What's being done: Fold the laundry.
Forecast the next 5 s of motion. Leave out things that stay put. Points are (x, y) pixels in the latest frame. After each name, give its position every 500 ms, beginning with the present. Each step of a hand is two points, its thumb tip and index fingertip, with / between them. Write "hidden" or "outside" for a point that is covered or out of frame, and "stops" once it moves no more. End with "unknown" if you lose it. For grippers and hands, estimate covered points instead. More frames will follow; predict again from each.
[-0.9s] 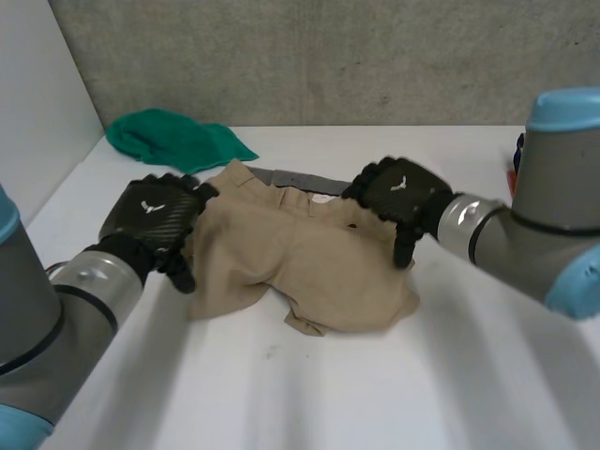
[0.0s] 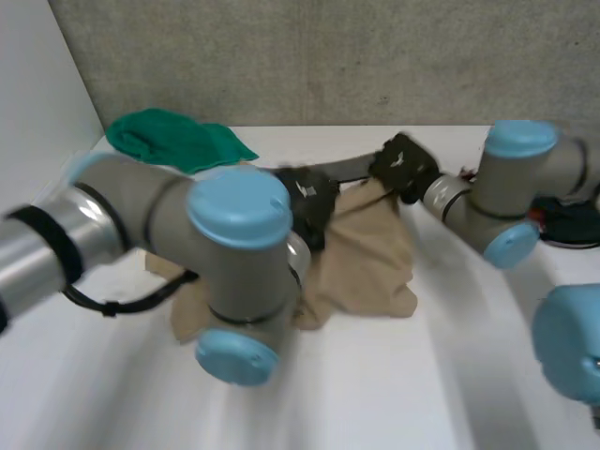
khaki shorts: (286, 246) (294, 253) (300, 266) (298, 264) (258, 164) (291, 208) (300, 244) (300, 244) (298, 238) stops
left robot hand: (317, 246)/(336, 190) (251, 176)/(257, 157) (168, 267)/(187, 198) (212, 349)/(234, 299) (133, 71)/(131, 41) (170, 53)/(165, 34) (172, 101)/(173, 8) (187, 398)/(216, 348) (183, 349)/(210, 297) (185, 292)/(211, 242) (186, 291)/(206, 256)
right robot hand: (401, 196)/(373, 172) (397, 268)/(382, 228) (465, 283)/(403, 210) (418, 278)/(397, 242) (440, 146)/(432, 109) (427, 101)/(422, 72) (415, 157)/(403, 73) (436, 341)/(395, 289) (414, 292)/(394, 264) (414, 315)/(388, 270) (417, 302)/(395, 265)

